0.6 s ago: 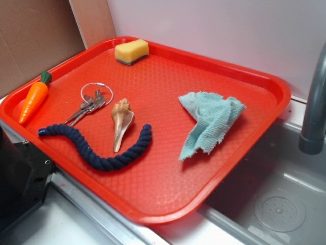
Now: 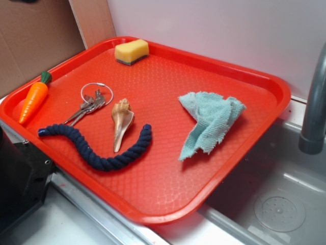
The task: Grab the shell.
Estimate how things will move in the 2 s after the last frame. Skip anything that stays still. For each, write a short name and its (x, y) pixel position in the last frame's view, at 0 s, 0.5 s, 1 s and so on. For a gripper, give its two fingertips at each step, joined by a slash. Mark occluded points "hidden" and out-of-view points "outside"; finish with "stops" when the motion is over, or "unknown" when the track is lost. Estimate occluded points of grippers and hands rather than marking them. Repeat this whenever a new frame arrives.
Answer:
tan spiral seashell: (122, 121) (122, 121) (121, 122) (120, 123) (115, 124)
robot's right gripper: outside (45, 48)/(88, 42) (78, 94)/(119, 84) (107, 122)/(145, 116) (116, 122)/(146, 117)

